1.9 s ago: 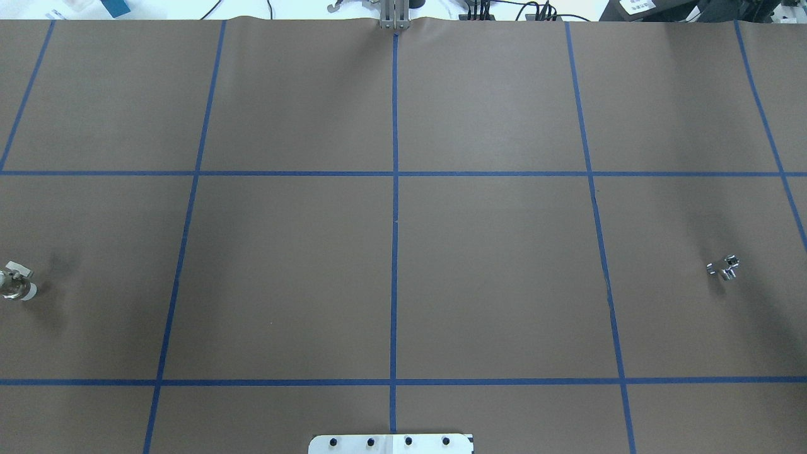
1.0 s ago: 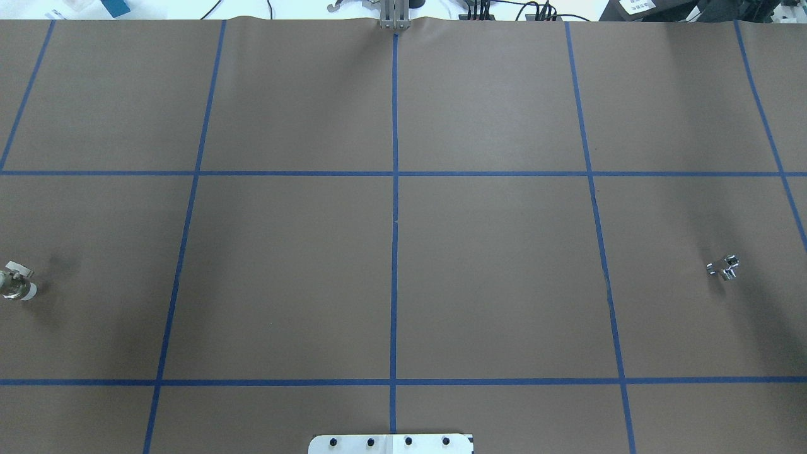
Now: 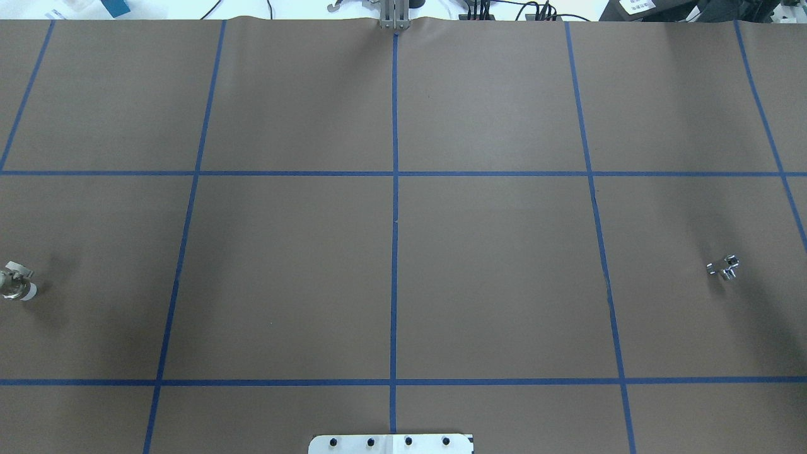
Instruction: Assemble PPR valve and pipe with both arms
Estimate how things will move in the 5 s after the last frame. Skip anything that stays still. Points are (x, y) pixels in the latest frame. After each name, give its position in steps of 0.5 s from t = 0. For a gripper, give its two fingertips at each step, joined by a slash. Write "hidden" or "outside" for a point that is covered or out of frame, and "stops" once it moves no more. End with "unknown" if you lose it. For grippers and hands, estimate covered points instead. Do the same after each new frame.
white PPR valve with metal body: (14, 284) (14, 284) (14, 284) (14, 284) (16, 284) (21, 277) (94, 220) (244, 214) (359, 214) (373, 218) (387, 223)
robot's left gripper: outside outside outside outside/(1, 285) outside/(0, 280) outside/(5, 274) (65, 211)/(82, 213) (240, 195)/(260, 193) (364, 207)/(384, 204) (385, 213)/(405, 211) (387, 214)/(407, 212)
robot's right gripper: outside outside outside stops

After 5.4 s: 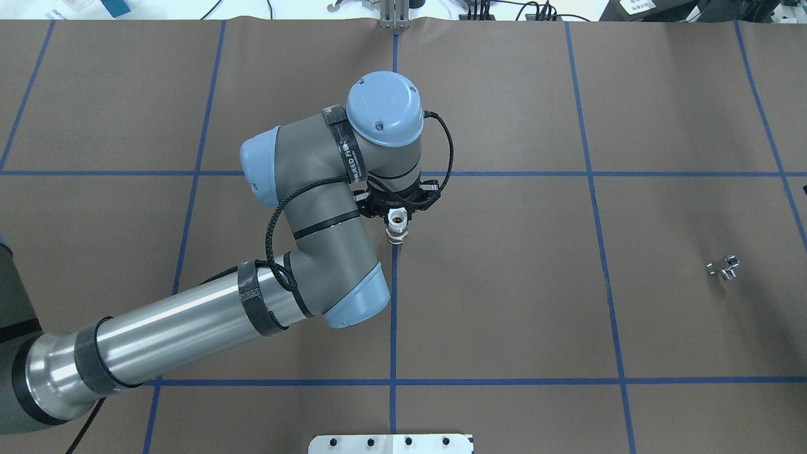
robot's left gripper: (388, 217)/(408, 215) (389, 220)/(408, 218) (388, 221)/(407, 218) (387, 221)/(407, 218) (388, 223)/(407, 221) (386, 224)/(409, 221) (383, 221)/(415, 217) (335, 220)/(372, 216) (310, 223)/(350, 220) stops
robot's right gripper: (806, 194)/outside (803, 195)/outside (801, 196)/outside (802, 196)/outside (802, 197)/outside (802, 197)/outside (793, 198)/outside (744, 215)/(789, 210) (717, 250)/(761, 246) (722, 268)/(763, 262) (710, 266)/(748, 259)

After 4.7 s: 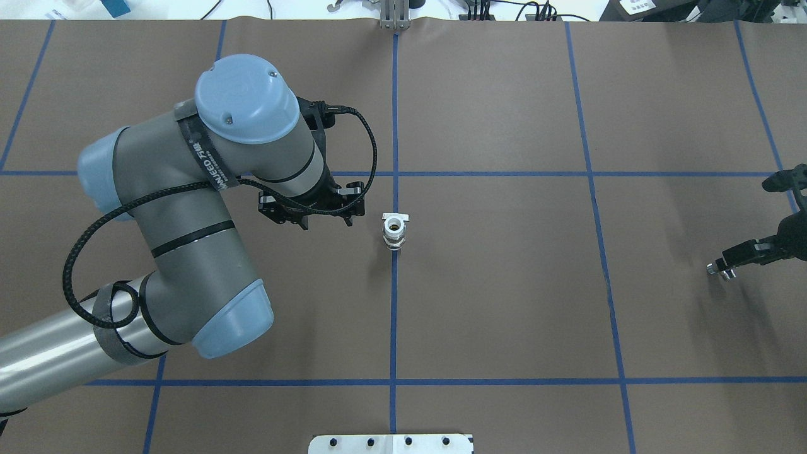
small chrome pipe fitting: (724, 267) (724, 267) (722, 266) (703, 250) (607, 227) (477, 201) (406, 194) (394, 214) (398, 221) stops
robot's left gripper: (309, 223)/(349, 220) (309, 223)/(349, 220) (309, 223)/(349, 220) (308, 221)/(349, 218) (260, 213)/(301, 216) (180, 208)/(234, 216) (137, 211)/(188, 222) stops
robot's right gripper: (719, 267)/(757, 261) (708, 267)/(745, 258) (714, 267)/(733, 262) (709, 258)/(721, 255) (611, 201)/(625, 202) (468, 188)/(483, 192) (397, 186)/(411, 195) (386, 205)/(399, 213) (393, 213)/(407, 220) stops

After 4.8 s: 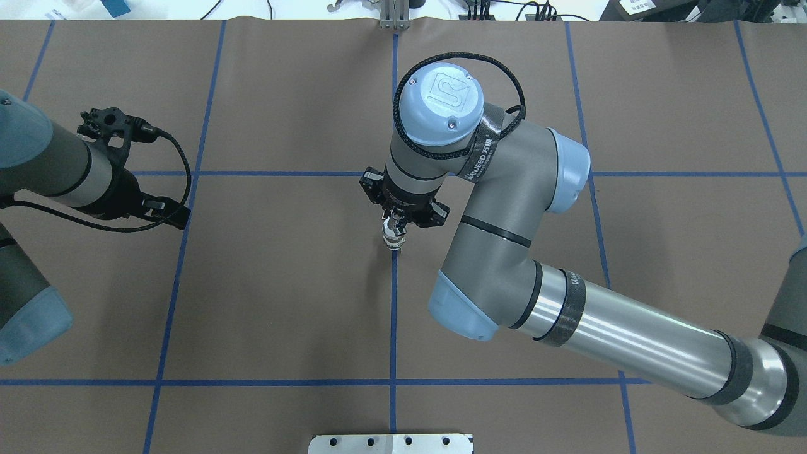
robot's left gripper: (133, 212)/(183, 223) (133, 212)/(184, 223) (133, 212)/(184, 223) (133, 212)/(184, 223) (133, 212)/(183, 223) (133, 212)/(183, 223) (132, 212)/(183, 223) (133, 212)/(183, 223) (132, 212)/(183, 223) (117, 205)/(167, 214) (32, 189)/(82, 204)
robot's right gripper: (389, 216)/(403, 223) (388, 216)/(401, 223) (388, 217)/(402, 224) (390, 219)/(404, 226) (390, 221)/(403, 228) (389, 221)/(402, 228) (389, 221)/(402, 228) (381, 217)/(411, 230) (377, 212)/(417, 230) (416, 199)/(465, 221) (532, 195)/(583, 208)

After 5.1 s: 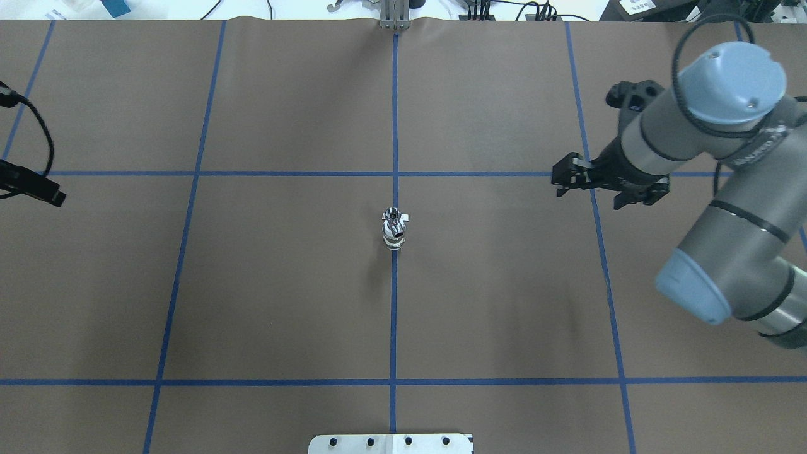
robot's left gripper: (6, 183)/(56, 200) outside outside outside outside outside stops
robot's right gripper: (562, 193)/(614, 204) (742, 185)/(793, 186) outside outside outside outside outside stops

